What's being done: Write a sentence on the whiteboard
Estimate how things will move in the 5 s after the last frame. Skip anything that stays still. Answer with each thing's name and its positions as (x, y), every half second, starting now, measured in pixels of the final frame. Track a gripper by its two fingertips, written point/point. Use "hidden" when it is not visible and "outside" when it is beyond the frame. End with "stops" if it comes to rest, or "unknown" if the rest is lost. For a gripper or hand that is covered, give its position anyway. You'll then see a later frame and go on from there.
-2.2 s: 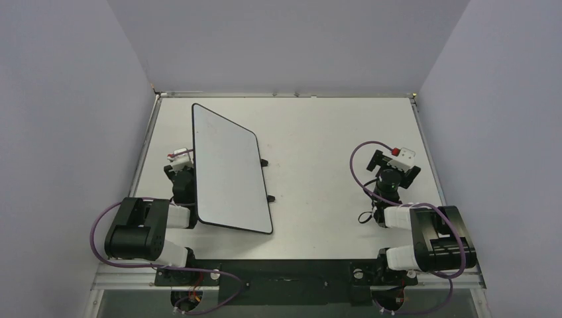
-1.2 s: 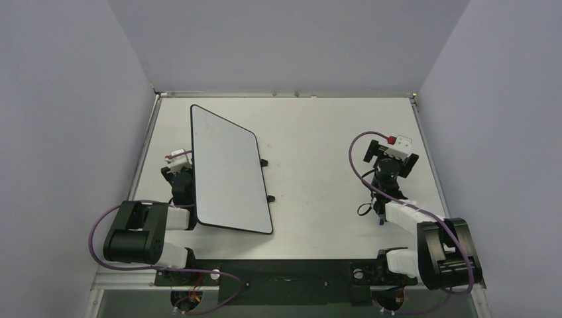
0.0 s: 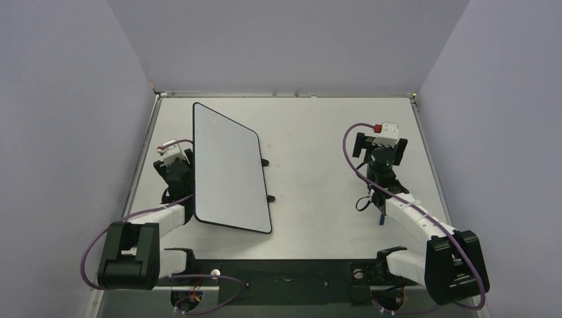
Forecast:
white marker pen: (386, 201) (386, 201) (386, 201) (386, 201) (386, 201) (386, 201) (385, 201) (380, 194) (381, 176) (373, 174) (365, 167)
blue marker cap: (382, 219) (382, 219) (382, 219) (382, 219) (382, 219) (382, 219) (380, 218) (370, 207) (370, 188) (362, 187) (355, 180)
robot's left gripper: (169, 164)/(188, 157) (153, 168)/(172, 158) (136, 173)/(156, 160) (123, 158)/(142, 141) (158, 149)/(175, 134) (163, 150)/(181, 137) (164, 150)/(181, 137) (171, 149)/(190, 138) (188, 144)/(208, 139) (200, 137)/(220, 136) (226, 131)/(244, 135)
robot's right gripper: (363, 140)/(391, 144) (358, 138)/(386, 141) (351, 133)/(380, 137) (388, 119)/(411, 137) (386, 170)/(408, 187) (386, 192)/(401, 203) (385, 197)/(388, 199) (382, 187)/(384, 188) (385, 168)/(387, 169) (377, 166)/(378, 167) (371, 158)/(372, 159)

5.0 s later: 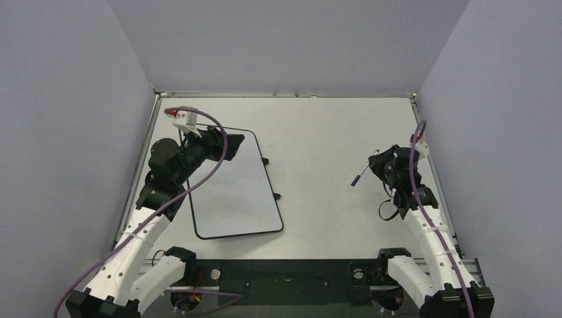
white marker pen: (365, 167) (362, 168) (357, 164) (351, 161) (347, 157) (345, 156) (344, 160) (338, 169) (331, 174) stops
blue marker cap: (356, 180) (352, 182) (346, 179) (340, 178) (336, 174) (333, 172) (328, 173) (317, 177) (311, 180) stops
robot's left gripper: (225, 131)/(242, 134) (262, 144)/(277, 150) (291, 158)/(301, 167) (311, 164)/(320, 174) (328, 172)/(334, 182) (341, 169)/(343, 172) (336, 176)/(337, 178) (319, 181)/(319, 184) (316, 182)/(316, 185) stops
robot's right gripper: (371, 159)/(372, 160) (367, 160)/(368, 161) (362, 155)/(363, 156) (354, 152)/(355, 153) (353, 145)/(354, 146) (348, 146)/(349, 147) (344, 150)/(354, 154) (326, 167)/(331, 166) (315, 171)/(317, 170) (314, 177)/(315, 175) (314, 176)/(314, 175)

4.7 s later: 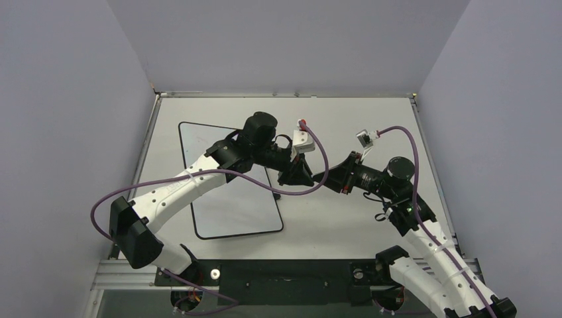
white marker pen: (328, 177) (328, 177) (329, 175) (330, 173) (332, 170) (333, 170) (343, 168) (357, 167) (382, 171) (395, 173) (397, 174)
robot's left gripper: (314, 180)/(314, 183) (314, 179)/(314, 182) (315, 179)/(315, 182) (314, 173)/(315, 185) (307, 165)/(310, 179) (314, 174)/(315, 178) (315, 180)/(315, 184) (307, 184)/(308, 187) (315, 188)/(317, 191) (320, 187)/(323, 190) (318, 181)/(327, 187)
robot's right gripper: (314, 177)/(315, 175) (314, 175)/(314, 174) (314, 173)/(315, 172) (315, 172)/(316, 171) (317, 169)/(318, 169) (318, 168)/(319, 167) (320, 172)/(321, 171) (340, 165)/(342, 165) (370, 168)/(372, 169) (383, 169)/(385, 170) (385, 169)/(387, 170)

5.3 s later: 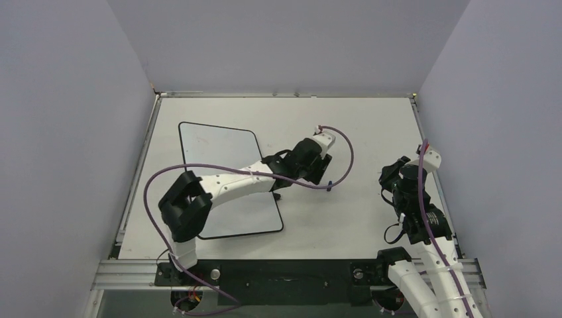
black-framed whiteboard: (228, 179) (228, 179) (229, 179) (229, 179) (238, 171) (251, 161) (268, 157) (279, 155) (284, 155) stops
robot's left gripper: (311, 165)/(322, 172) (228, 140)/(244, 141) (176, 168)/(191, 162) (185, 171)/(199, 166) (199, 157)/(213, 153) (222, 137)/(234, 137) (250, 123)/(260, 126) (279, 117)/(288, 123) (269, 111)/(279, 118) (235, 112)/(246, 118) (240, 127)/(246, 129)
robot's right gripper: (385, 169)/(387, 170) (385, 170)/(387, 171) (381, 170)/(383, 171) (376, 171)/(378, 172) (374, 170)/(376, 171) (374, 170)/(376, 171) (375, 170)/(377, 171) (376, 171)/(378, 172) (376, 173)/(378, 174) (373, 173)/(375, 174) (370, 172)/(372, 173)

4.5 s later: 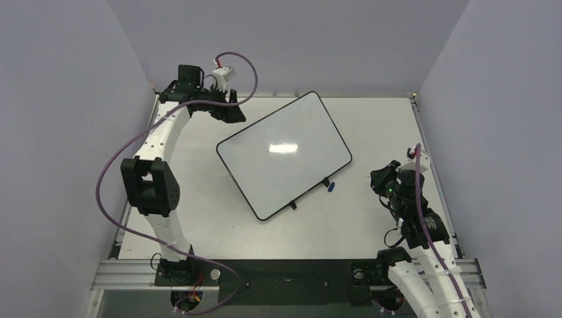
white marker pen: (387, 176) (386, 176) (386, 176) (386, 176) (385, 176) (381, 174) (369, 169) (344, 167) (315, 170) (304, 171) (298, 168)
robot's left gripper: (235, 113)/(245, 119) (241, 127)/(247, 130) (251, 134)/(255, 136) (258, 138)/(259, 139) (258, 138)/(259, 139) (262, 138)/(263, 139) (265, 140)/(267, 141) stops
robot's right gripper: (372, 173)/(374, 174) (370, 172)/(372, 173) (371, 173)/(373, 173) (371, 173)/(373, 173) (370, 173)/(372, 174) (366, 171)/(368, 172) (353, 164)/(355, 165) (334, 160)/(335, 159) (296, 171)/(297, 170) (290, 170)/(291, 169) (285, 168)/(286, 167)

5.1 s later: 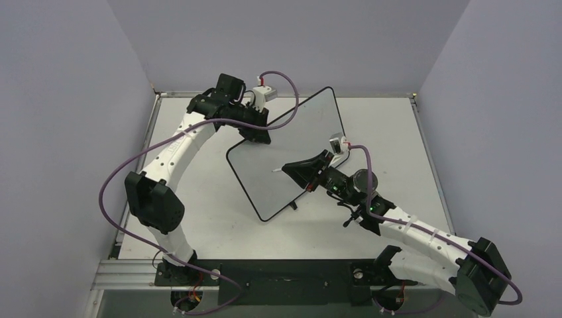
white marker pen: (297, 168) (280, 169) (268, 167) (261, 163) (259, 162) (258, 169) (263, 180) (262, 169) (261, 162) (261, 162) (257, 165)
robot's right gripper: (283, 167)/(284, 165) (267, 164)/(268, 163) (253, 163)/(254, 162) (247, 157)/(249, 156) (242, 159)/(244, 158) (242, 164)/(244, 163) (248, 178)/(250, 177) (247, 167)/(248, 166) (248, 156)/(250, 155) (246, 158)/(249, 157) (242, 162)/(244, 161)

